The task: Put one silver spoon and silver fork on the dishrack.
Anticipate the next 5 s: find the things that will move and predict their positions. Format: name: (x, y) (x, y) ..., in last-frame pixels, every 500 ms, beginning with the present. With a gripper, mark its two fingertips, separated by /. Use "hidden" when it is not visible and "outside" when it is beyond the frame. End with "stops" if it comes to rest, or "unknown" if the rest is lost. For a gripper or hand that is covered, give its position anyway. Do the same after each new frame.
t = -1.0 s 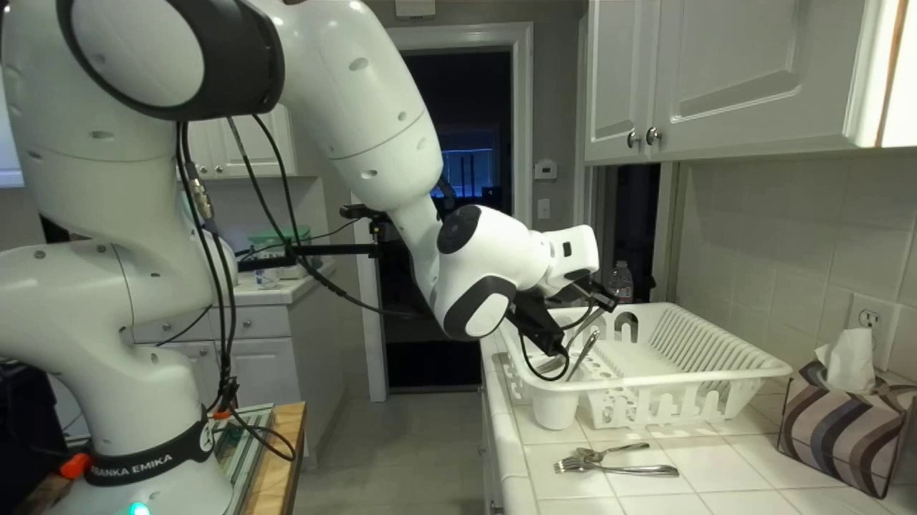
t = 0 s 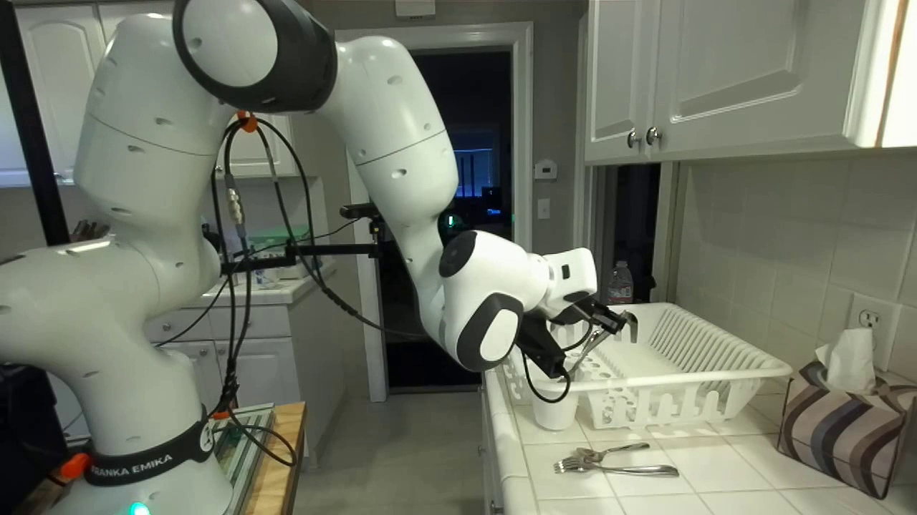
gripper: (620, 323)/(617, 322) (616, 326)/(614, 325) (614, 333)/(612, 332) (612, 339)/(610, 337) (615, 341)/(609, 337) (620, 348)/(597, 331) (624, 347)/(593, 324) (623, 347)/(591, 325) (611, 339)/(580, 320) (594, 339)/(563, 321) (592, 323)/(559, 303)

